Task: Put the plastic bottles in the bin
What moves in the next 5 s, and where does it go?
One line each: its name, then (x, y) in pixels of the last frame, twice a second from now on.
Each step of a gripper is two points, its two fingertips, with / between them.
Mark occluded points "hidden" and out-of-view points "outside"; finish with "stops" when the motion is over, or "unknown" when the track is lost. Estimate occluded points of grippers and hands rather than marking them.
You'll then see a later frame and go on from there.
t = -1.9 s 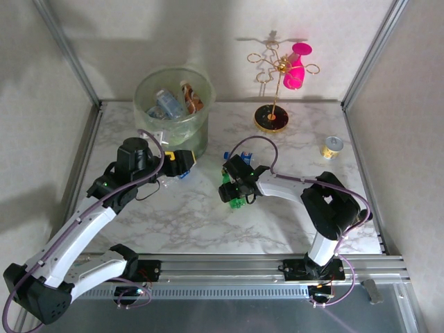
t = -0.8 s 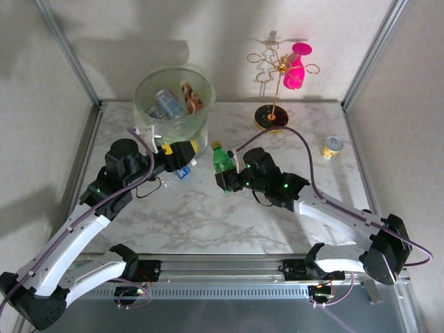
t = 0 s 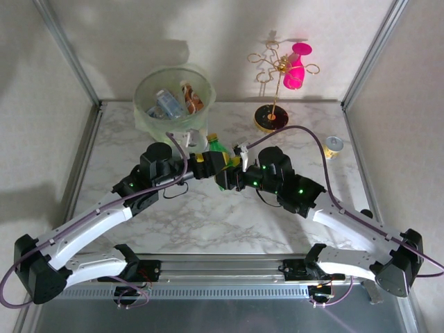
green plastic bottle: (221, 162) (222, 161) (208, 135) (193, 107) (181, 83) (188, 90) (188, 94) (185, 95) stops
robot's left gripper: (215, 157)/(228, 156) (219, 157)/(227, 157) (207, 135)/(216, 135) (175, 94)/(185, 88) (175, 82)/(182, 74) (176, 88)/(186, 75) (174, 87)/(185, 72) (172, 95)/(185, 82) (149, 155)/(166, 144) (150, 170)/(168, 158) (163, 167)/(182, 158)
robot's right gripper: (214, 172)/(224, 164) (214, 171)/(225, 163) (211, 172)/(229, 158) (215, 171)/(234, 156) (218, 173)/(237, 159) (218, 174)/(237, 160) (218, 174)/(237, 161) (223, 170)/(246, 161) (222, 169)/(245, 161) (222, 172)/(244, 164) (223, 175)/(246, 166)

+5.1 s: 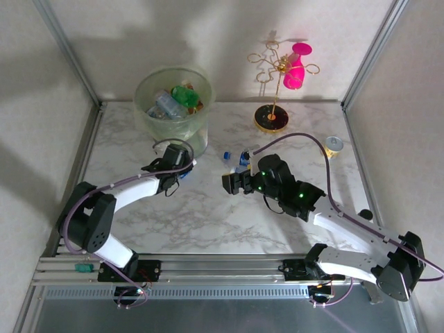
clear bottle with blue label and white cap: (179, 174) (190, 181) (202, 189) (208, 191) (209, 190) (210, 190) (194, 149) (179, 108) (174, 87) (176, 77) (182, 73)
robot's left gripper: (165, 167)/(184, 159) (180, 168)/(199, 164) (195, 176)/(218, 175) (201, 186)/(224, 193) (201, 190)/(216, 196) (204, 186)/(217, 191) (211, 159)/(225, 164) (171, 98)/(184, 93) (172, 89)/(182, 78) (170, 74)/(178, 62) (182, 70)/(188, 58)
robot's right gripper: (225, 176)/(247, 168) (225, 179)/(247, 170) (225, 179)/(247, 170) (227, 179)/(249, 170) (228, 181)/(249, 172) (230, 177)/(252, 169) (246, 165)/(269, 159) (245, 164)/(268, 157) (239, 166)/(262, 159) stops

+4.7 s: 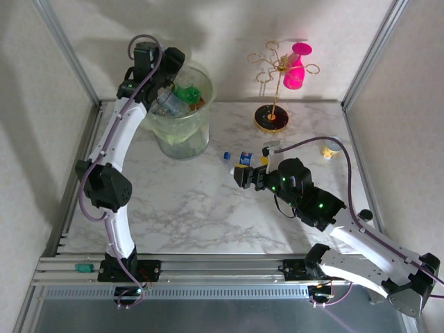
clear bottle with blue label and white cap: (178, 71) (185, 74) (189, 79) stops
robot's left gripper: (174, 68)/(181, 56) (188, 71)/(195, 59) (190, 76)/(195, 64) (186, 75)/(193, 60) (182, 76)/(189, 58) (176, 67)/(184, 52) (198, 62)/(205, 54) (199, 69)/(207, 60) (186, 71)/(197, 61) (187, 139)/(200, 139) (182, 142)/(197, 143)
robot's right gripper: (237, 166)/(259, 159) (237, 166)/(259, 159) (237, 166)/(260, 159) (237, 167)/(260, 160) (236, 167)/(260, 160) (237, 167)/(260, 160) (237, 168)/(261, 161) (237, 164)/(262, 159) (247, 156)/(270, 156) (245, 162)/(265, 164) (239, 170)/(259, 172)

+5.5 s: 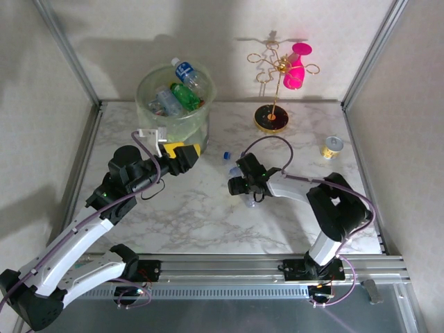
clear bottle with pale purple label: (243, 187) (234, 189) (234, 174) (234, 160) (234, 153) (234, 147) (221, 130) (183, 87) (178, 86) (175, 88) (171, 88)
robot's left gripper: (184, 144)/(198, 145) (180, 145)/(196, 145) (180, 139)/(194, 135) (214, 145)/(226, 144) (234, 147)/(240, 149) (236, 145)/(240, 148) (220, 117)/(227, 118) (171, 74)/(178, 68) (167, 80)/(172, 72) (158, 84)/(169, 69) (157, 76)/(165, 67)
robot's right gripper: (233, 187)/(249, 184) (228, 190)/(238, 187) (224, 165)/(234, 161) (223, 166)/(232, 160) (225, 164)/(233, 158) (225, 163)/(236, 155) (228, 165)/(247, 154) (231, 163)/(252, 153) (232, 163)/(255, 154) (231, 163)/(254, 153) (231, 156)/(255, 150)

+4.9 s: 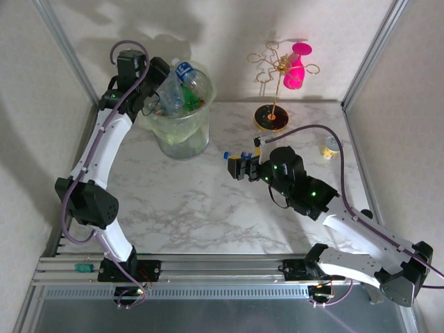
clear bottle with pale purple label: (169, 89) (178, 86) stops
Pepsi bottle with blue cap: (244, 160) (244, 160) (244, 160) (244, 160) (244, 162) (243, 166) (230, 163) (218, 160) (217, 158) (217, 151) (190, 117)
robot's left gripper: (154, 77)/(164, 66) (171, 85)/(175, 80) (170, 85)/(175, 79) (158, 98)/(164, 91) (172, 127)/(182, 122) (167, 134)/(178, 129) (169, 139)/(187, 133) (182, 138)/(201, 132) (204, 146)/(217, 144) (217, 149)/(227, 148) (190, 110)/(202, 108)
robot's right gripper: (231, 158)/(255, 150) (243, 143)/(267, 142) (243, 140)/(266, 142) (236, 142)/(258, 142) (234, 159)/(254, 159) (235, 168)/(247, 166) (232, 163)/(243, 160) (213, 167)/(223, 160) (212, 166)/(222, 158) (214, 164)/(225, 155) (219, 154)/(240, 142)

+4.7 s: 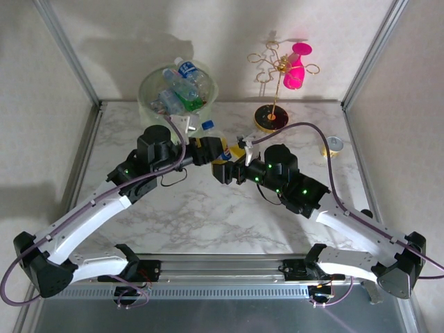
Pepsi bottle with blue cap: (218, 147) (171, 96) (167, 95) (168, 96) (171, 98) stops
robot's left gripper: (215, 141)/(225, 141) (163, 90)/(175, 85) (157, 92)/(165, 83) (148, 92)/(161, 76) (155, 84)/(165, 76) (165, 88)/(176, 83) (158, 85)/(177, 78) (122, 120)/(149, 113) (118, 142)/(147, 140) (108, 164)/(132, 154) (127, 159)/(150, 154)
robot's right gripper: (212, 162)/(229, 150) (225, 152)/(248, 139) (226, 159)/(248, 148) (225, 162)/(248, 150) (225, 162)/(248, 150) (224, 162)/(247, 151) (226, 161)/(249, 149) (242, 147)/(269, 137) (254, 144)/(285, 128) (270, 130)/(298, 123) (288, 154)/(313, 153)

